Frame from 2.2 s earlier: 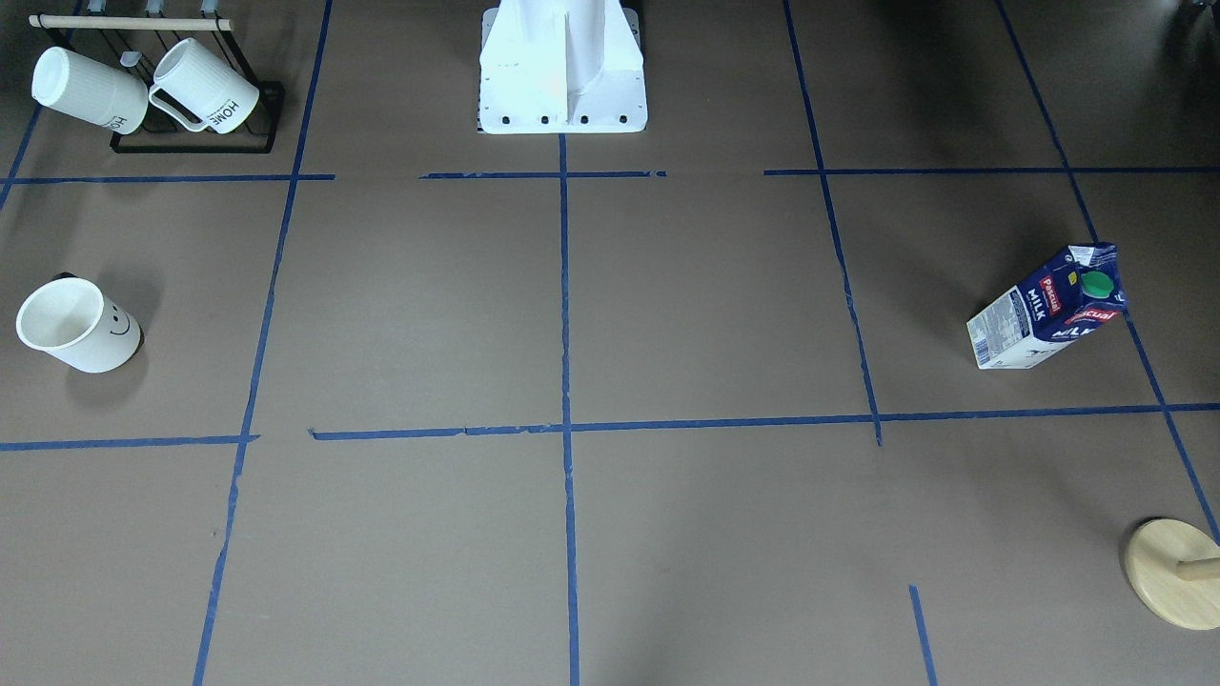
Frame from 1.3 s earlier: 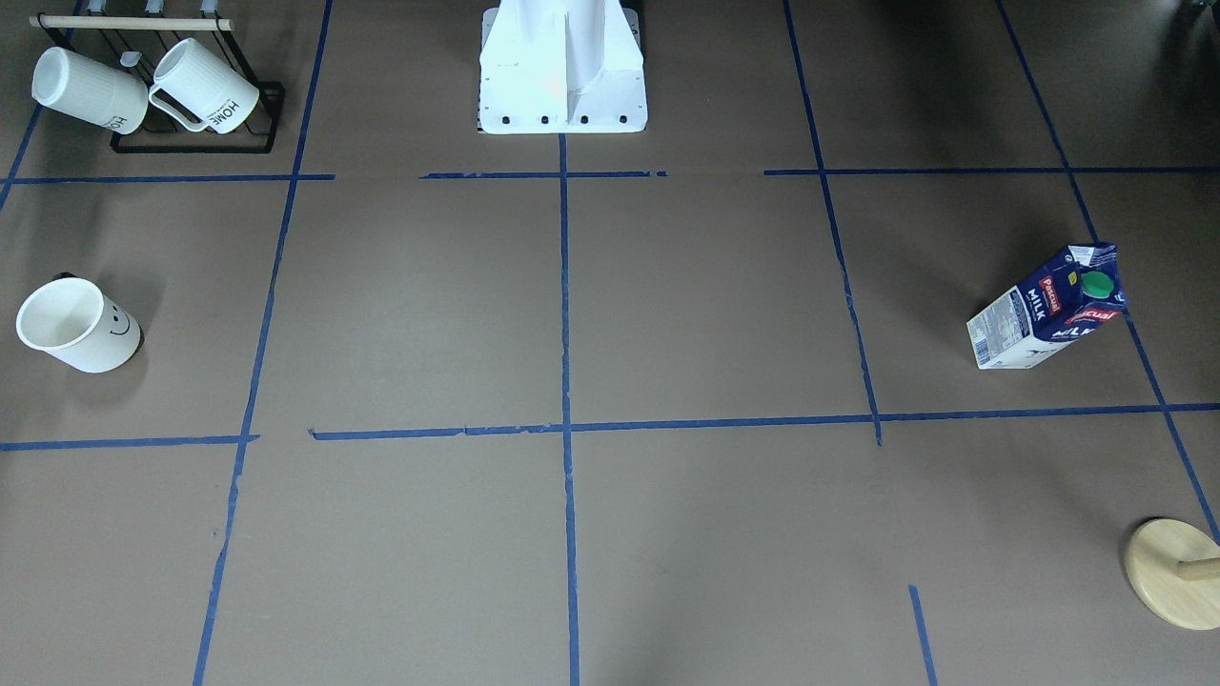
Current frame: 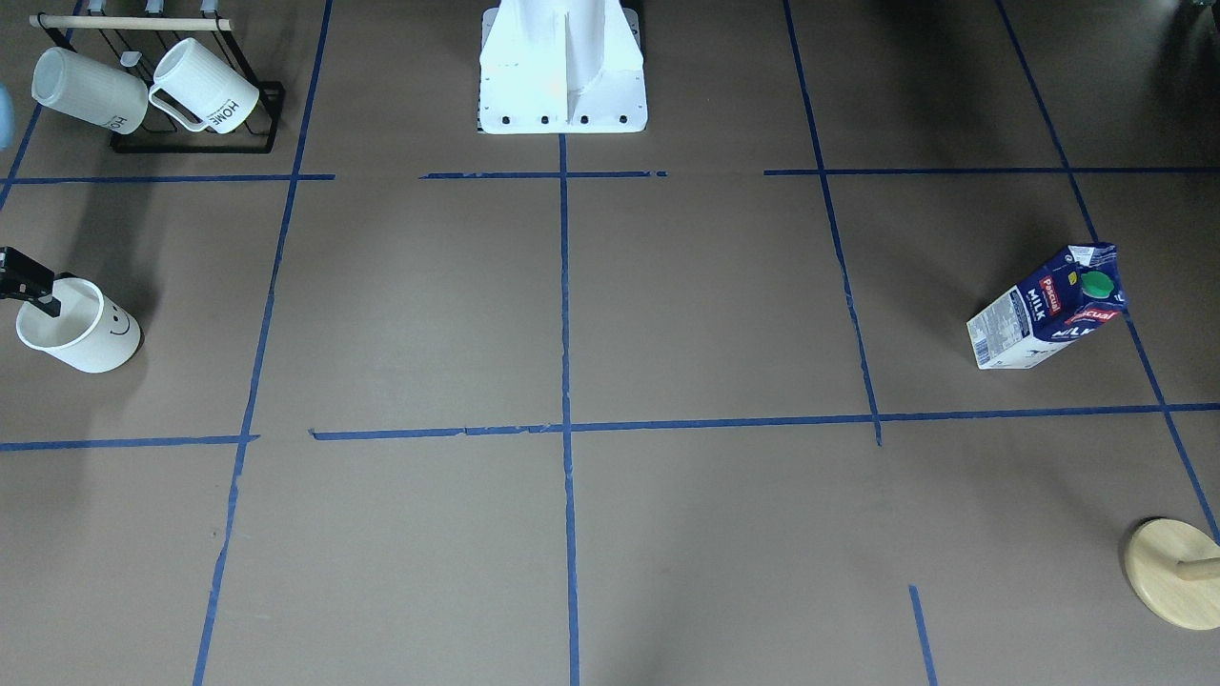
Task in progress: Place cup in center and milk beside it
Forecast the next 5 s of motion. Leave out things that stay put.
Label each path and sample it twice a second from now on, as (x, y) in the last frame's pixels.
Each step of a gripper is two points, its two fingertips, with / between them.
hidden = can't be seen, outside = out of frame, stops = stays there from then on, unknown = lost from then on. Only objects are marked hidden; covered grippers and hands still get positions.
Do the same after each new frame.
white cup with black handle: (80, 326) (85, 326) (90, 326) (95, 326) (220, 342) (354, 360) (464, 368) (518, 365) (523, 364) stops
robot's right gripper: (55, 312)/outside (74, 315)/outside (87, 333)/(34, 346) (70, 344)/(67, 345) (101, 356)/(98, 357) (279, 376)/(275, 376) (457, 373)/(454, 373) (495, 368)/(493, 367) (505, 368)/(491, 365) (517, 384)/(448, 374) (372, 400)/(285, 395)

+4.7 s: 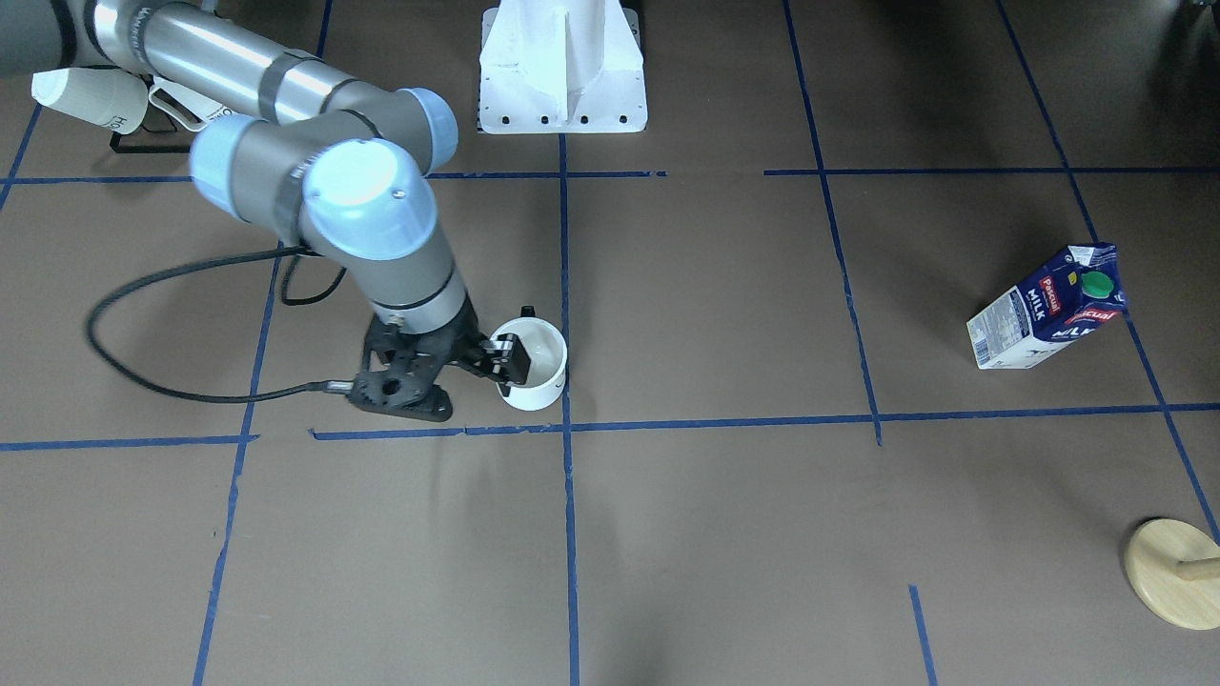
blue and white milk carton: (1047, 307) (1047, 307) (1047, 307) (1047, 307) (1047, 307) (1047, 307) (1047, 307) (1042, 311) (1026, 326) (906, 341) (785, 346)
robot's left gripper: outside/(1218, 191) outside outside outside outside/(1165, 263) (1162, 288)/(1090, 285) (1133, 287)/(1063, 285) (1112, 290)/(1046, 287) (1075, 304)/(1043, 302) (980, 322)/(945, 321) (732, 335)/(695, 338)
robot's right gripper: (478, 392)/(399, 382) (221, 406)/(125, 408) outside outside outside stops

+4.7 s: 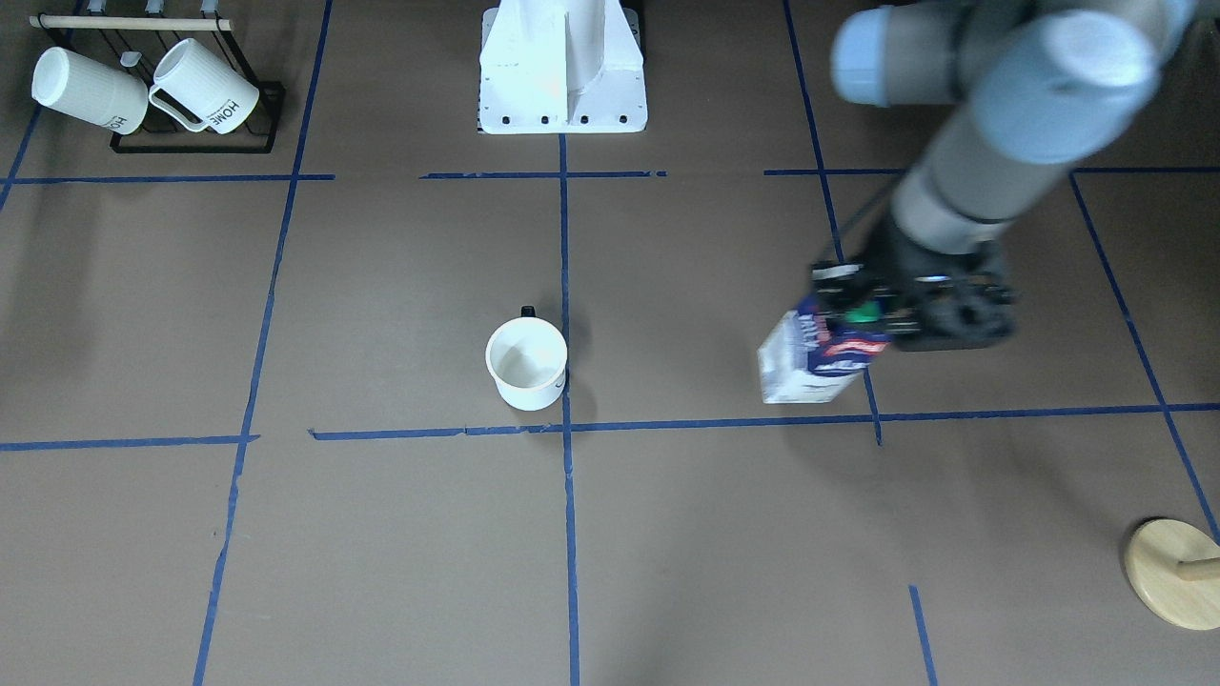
blue and white milk carton: (822, 349) (753, 344) (684, 340) (615, 336) stops
robot's left gripper: (854, 325)/(819, 326) (667, 328)/(631, 330) (628, 326)/(591, 327) (652, 329)/(577, 330) (743, 321)/(654, 319) (1036, 333)/(946, 318) outside/(1197, 260) outside stops

